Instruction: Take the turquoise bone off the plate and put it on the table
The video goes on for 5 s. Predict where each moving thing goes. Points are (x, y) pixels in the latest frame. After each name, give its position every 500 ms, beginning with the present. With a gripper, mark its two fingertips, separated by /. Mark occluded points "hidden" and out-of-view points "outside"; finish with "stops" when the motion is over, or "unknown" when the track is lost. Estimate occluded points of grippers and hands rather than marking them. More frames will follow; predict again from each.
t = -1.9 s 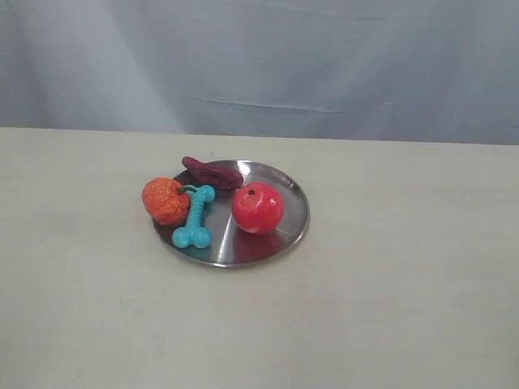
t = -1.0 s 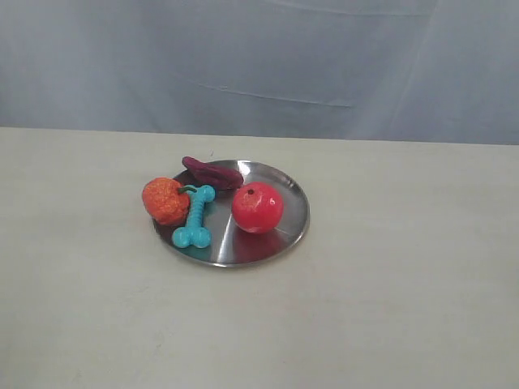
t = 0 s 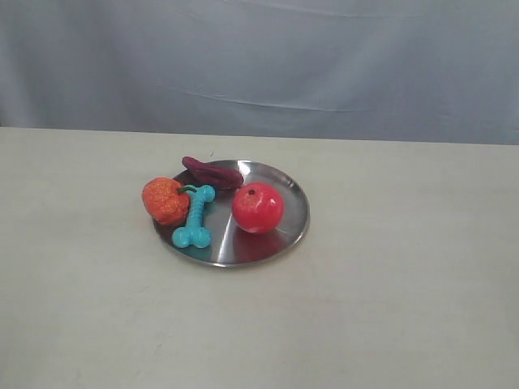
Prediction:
turquoise toy bone: (195, 216) (195, 216) (195, 216) (195, 216) (195, 216) (196, 217) (194, 216) (191, 216) (187, 215) (185, 213) (192, 206)
red toy apple: (258, 208) (258, 208) (258, 208) (258, 208) (258, 208) (273, 208) (275, 209) (272, 212) (268, 214) (266, 214) (274, 207)
orange toy pumpkin: (166, 201) (166, 201) (166, 201) (166, 201) (166, 201) (164, 200) (165, 199) (162, 197) (159, 194) (157, 192) (161, 201)
robot's right gripper: outside (373, 115)/(373, 115) (238, 177)/(248, 175) (181, 167)/(215, 166) (191, 194)/(216, 192) (189, 209)/(219, 205) (182, 213)/(212, 210) (179, 212)/(207, 210) (165, 210)/(195, 211) (170, 214)/(193, 214) (175, 212)/(198, 211)

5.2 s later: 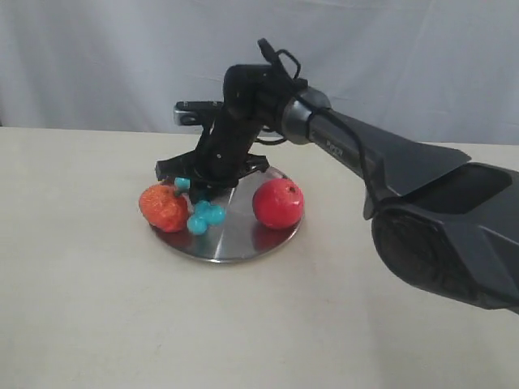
turquoise toy bone: (198, 202) (220, 132) (295, 67) (313, 125) (332, 182) (347, 229) (351, 232) stops
red toy apple: (278, 203) (259, 205) (255, 201) (263, 202) (271, 203) (277, 204) stops
robot's right gripper: (191, 198)/(205, 197) (213, 127)/(229, 125) (289, 66)/(306, 66) (348, 165)/(364, 164) (340, 214)/(355, 214) (339, 225)/(353, 224) (331, 222)/(365, 221) (367, 151)/(384, 150) outside outside outside

